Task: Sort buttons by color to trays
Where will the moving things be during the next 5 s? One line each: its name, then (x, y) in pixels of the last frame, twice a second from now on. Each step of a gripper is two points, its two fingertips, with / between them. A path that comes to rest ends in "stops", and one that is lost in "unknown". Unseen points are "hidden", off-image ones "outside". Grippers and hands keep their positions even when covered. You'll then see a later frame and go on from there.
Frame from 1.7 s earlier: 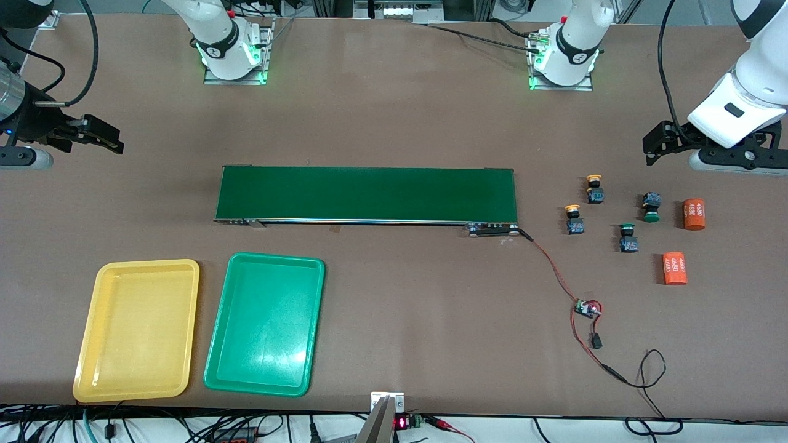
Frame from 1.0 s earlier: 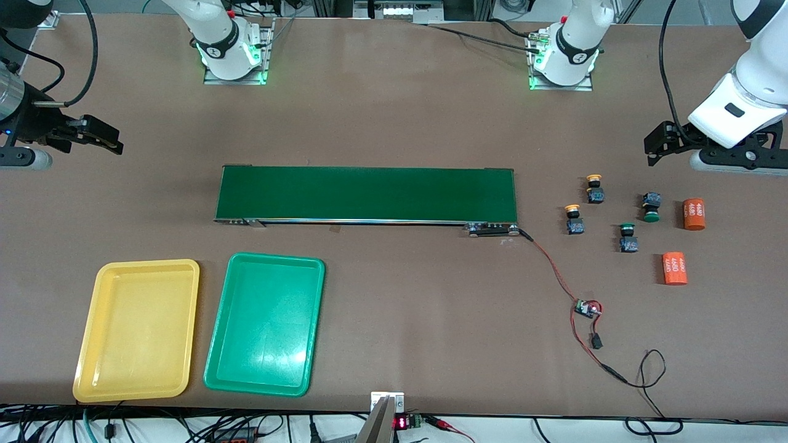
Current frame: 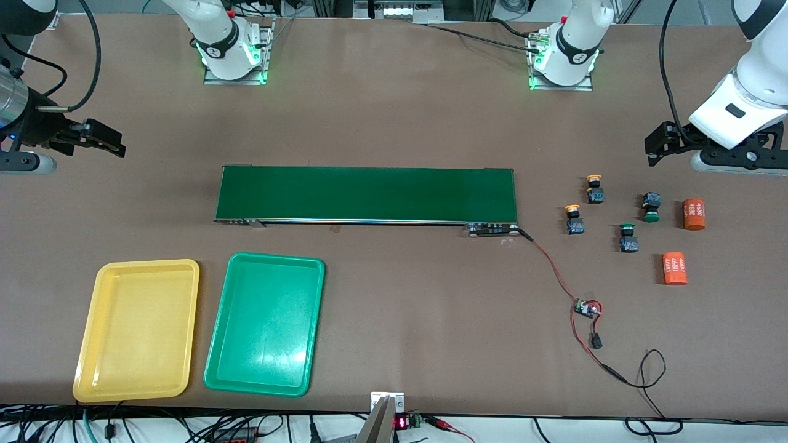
orange cylinder: (674, 268) (674, 268) (674, 268) (674, 268) (674, 268) (674, 268) (674, 268) (674, 266) (644, 246) (614, 228) hidden
robot's left gripper: (651, 162)/(704, 165) (651, 162)/(704, 165) (650, 163)/(703, 166) (635, 163)/(683, 166) (665, 208)/(709, 209) (676, 263)/(716, 268) (662, 276)/(698, 282) (664, 273)/(682, 277) (647, 257)/(666, 264) (574, 222)/(587, 237) (501, 191)/(506, 209)

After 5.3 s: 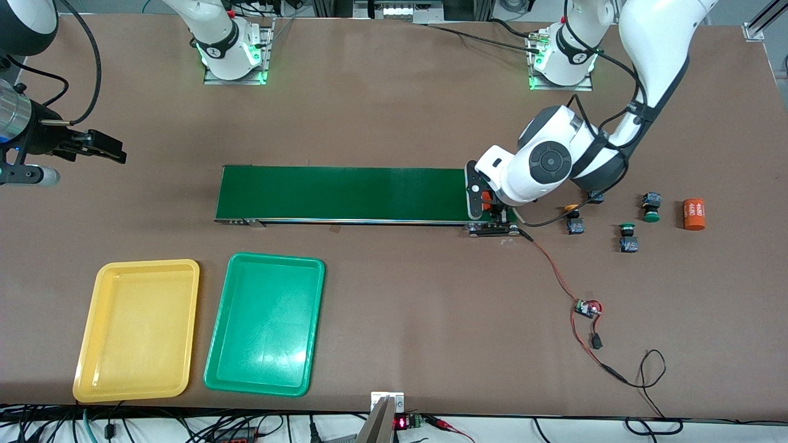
orange cylinder: (489, 199) (487, 195) (480, 191) (472, 188) (464, 186) (456, 186) (449, 186) (441, 186) (434, 186) (426, 186) (418, 186)
yellow push button: (574, 219) (574, 219) (574, 219) (574, 219) (574, 219) (573, 219) (572, 219) (571, 219) (532, 204) (496, 191) (487, 192)
robot's left gripper: (488, 192)/(490, 210) (484, 186)/(486, 213) (508, 188)/(521, 221) (565, 209)/(596, 229) (572, 207)/(609, 211) (559, 222)/(591, 222) (560, 226)/(591, 227) (564, 225)/(578, 225) (541, 210)/(556, 210) (488, 199)/(502, 200) (478, 199)/(504, 201)

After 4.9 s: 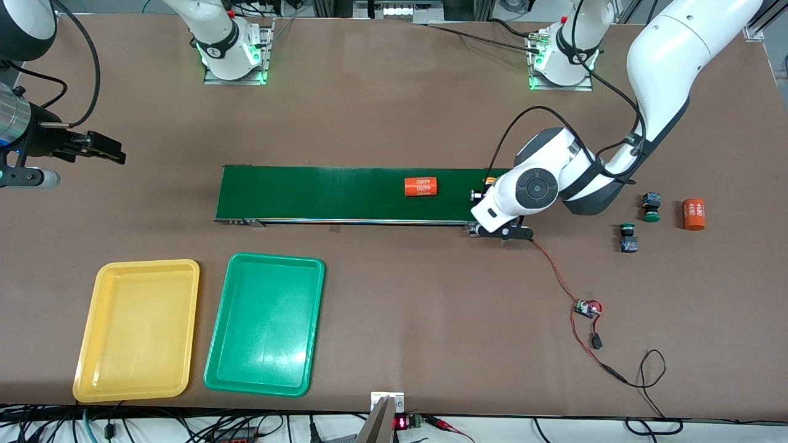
orange cylinder: (420, 186) (412, 187) (405, 187) (396, 187) (389, 187) (380, 187) (373, 187) (364, 187) (356, 187) (349, 187) (341, 187)
yellow push button: (489, 192) (483, 193) (474, 192) (467, 192) (458, 192) (451, 192) (443, 192) (435, 192) (426, 192) (418, 192) (410, 192)
yellow push button: hidden hidden (595, 188) (595, 188) (595, 188) (595, 188) (595, 188) (587, 199) (552, 203) (497, 199) (481, 198)
robot's left gripper: (480, 198)/(500, 199) (496, 204)/(532, 203) (545, 211)/(582, 208) (581, 213)/(617, 211) (578, 208)/(611, 207) (580, 195)/(612, 195) (580, 192)/(606, 191) (586, 196)/(599, 195) (549, 210)/(563, 211) (484, 201)/(497, 202) (473, 200)/(496, 201)
robot's right gripper: (76, 158)/(122, 160) (77, 158)/(122, 160) (78, 157)/(123, 159) (78, 158)/(124, 158) (78, 158)/(124, 158) (78, 158)/(124, 158) (78, 158)/(124, 157) (80, 158)/(125, 157) (121, 162)/(165, 158) (163, 158)/(204, 157) (204, 145)/(244, 145)

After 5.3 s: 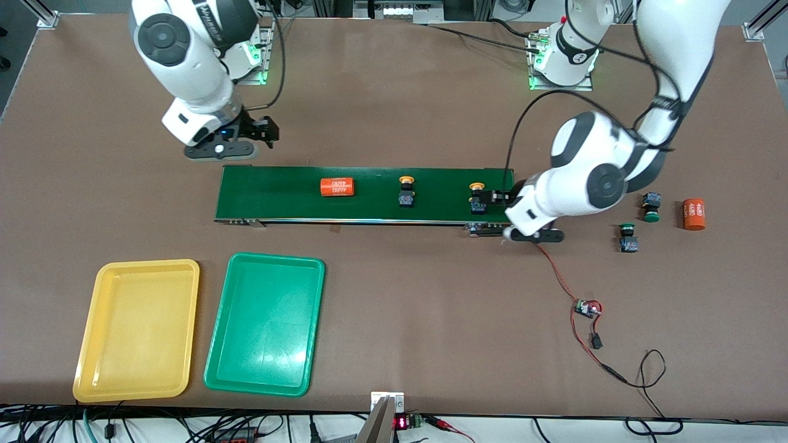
orange cylinder: (336, 187) (329, 187) (322, 187) (315, 186) (307, 186) (299, 186) (291, 186) (284, 186) (277, 186) (270, 185) hidden
orange cylinder: (694, 214) hidden hidden (694, 214) (695, 215) (695, 217) (675, 217) (622, 217) (490, 197) (480, 190) (473, 186)
yellow push button: (406, 192) (399, 192) (392, 191) (385, 191) (377, 191) (369, 191) (361, 191) (354, 191) (348, 191) (342, 192) (309, 205)
yellow push button: (477, 198) (470, 198) (463, 198) (455, 198) (448, 198) (440, 198) (433, 198) (425, 197) (418, 197) (411, 197) (404, 197)
robot's left gripper: (485, 201)/(518, 202) (591, 218)/(626, 216) (677, 211)/(717, 212) (676, 213)/(711, 219) (675, 209)/(708, 215) (685, 213)/(703, 216) (669, 207)/(687, 213) (592, 204)/(607, 215) (503, 186)/(512, 202) (484, 180)/(487, 197) (482, 174)/(486, 203)
robot's right gripper: (230, 147)/(270, 145) (270, 163)/(307, 160) (296, 162)/(332, 160) (307, 164)/(341, 162) (306, 167)/(340, 167) (312, 179)/(346, 179) (322, 185)/(356, 185) (324, 188)/(357, 188) (328, 191)/(360, 192) (331, 202)/(346, 203) (311, 211)/(327, 212)

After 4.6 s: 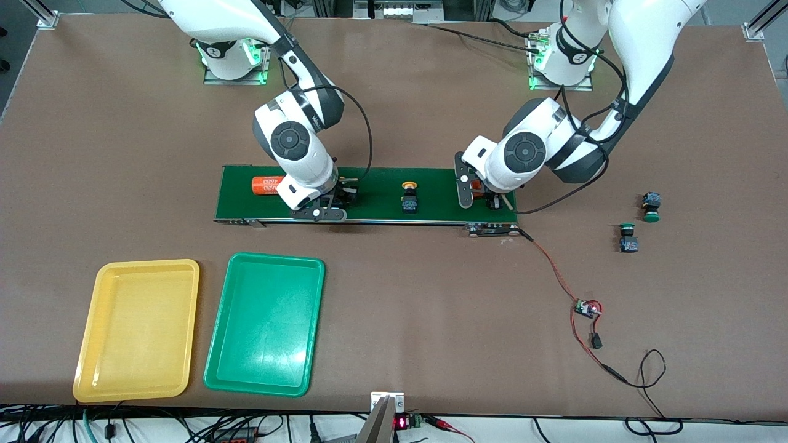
orange cylinder: (268, 185) hidden (255, 183) (250, 183) (242, 183) (234, 183) (227, 183) (221, 183) (192, 193) (183, 197) (183, 197)
orange cylinder: (477, 187) (472, 186) (467, 188) (461, 192) (454, 192) (446, 191) (438, 190) (431, 190) (423, 190) (416, 190) (408, 190)
yellow push button: (341, 192) (296, 210) (220, 238) (171, 269) (161, 284) (161, 291) stops
yellow push button: (409, 197) (402, 197) (396, 197) (389, 197) (381, 197) (373, 197) (366, 197) (359, 197) (351, 197) (343, 197) (336, 197)
green push button: (628, 237) (628, 237) (628, 237) (628, 237) (628, 237) (628, 237) (628, 237) (628, 237) (628, 237) (622, 229) (578, 214)
robot's left gripper: (483, 179)/(486, 196) (483, 174)/(488, 206) (521, 195)/(534, 228) (575, 208)/(601, 235) (606, 212)/(637, 227) (629, 234)/(662, 244) (626, 248)/(659, 257) (621, 248)/(653, 249) (621, 247)/(639, 248) (619, 239)/(633, 240) (551, 220)/(566, 222)
robot's right gripper: (331, 203)/(345, 204) (292, 220)/(309, 221) (207, 256)/(224, 255) (156, 287)/(174, 285) (138, 297)/(155, 296) (152, 303)/(168, 301) (140, 307)/(176, 304) (167, 261)/(207, 261) (210, 206)/(250, 207) (268, 183)/(306, 184) (293, 188)/(328, 189)

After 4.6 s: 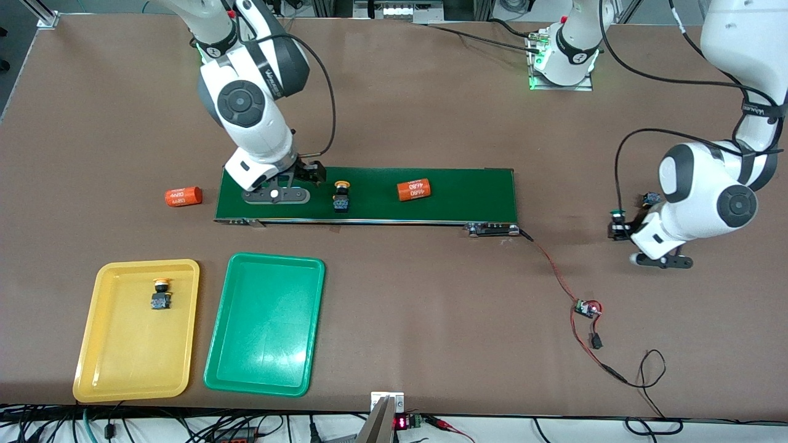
orange cylinder: (414, 190) (406, 190) (399, 190) (391, 190) (384, 190) (377, 190) (370, 190) (363, 191) (357, 191) (350, 191) (342, 191)
yellow push button: (341, 197) (334, 196) (328, 196) (305, 204) (270, 218) (234, 235) (193, 266) (155, 284) (142, 292) (140, 297) (139, 298)
green push button: (619, 225) (561, 210) (503, 195) (474, 189) (467, 189) (461, 190) (455, 190) (448, 190) (441, 190) (433, 190) (427, 190)
green push button: (650, 207) (650, 207) (650, 207) (650, 207) (650, 207) (650, 207) (650, 207) (650, 207) (650, 207) (650, 209) (589, 211)
robot's left gripper: (609, 234)/(624, 235) (525, 212)/(539, 214) (475, 196)/(493, 199) (484, 197)/(518, 200) (576, 208)/(612, 207) (634, 197)/(667, 203) (636, 198)/(668, 207) (637, 199)/(668, 209) (641, 198)/(657, 204) (643, 198)/(656, 203) (593, 201)/(607, 207)
robot's right gripper: (277, 185)/(314, 185) (298, 189)/(333, 190) (305, 197)/(339, 198) (312, 204)/(334, 205) (298, 214)/(312, 215) (214, 250)/(231, 252) (176, 289)/(193, 289) (148, 296)/(166, 295) (137, 300)/(154, 298) (138, 305)/(155, 304) (131, 307)/(158, 305)

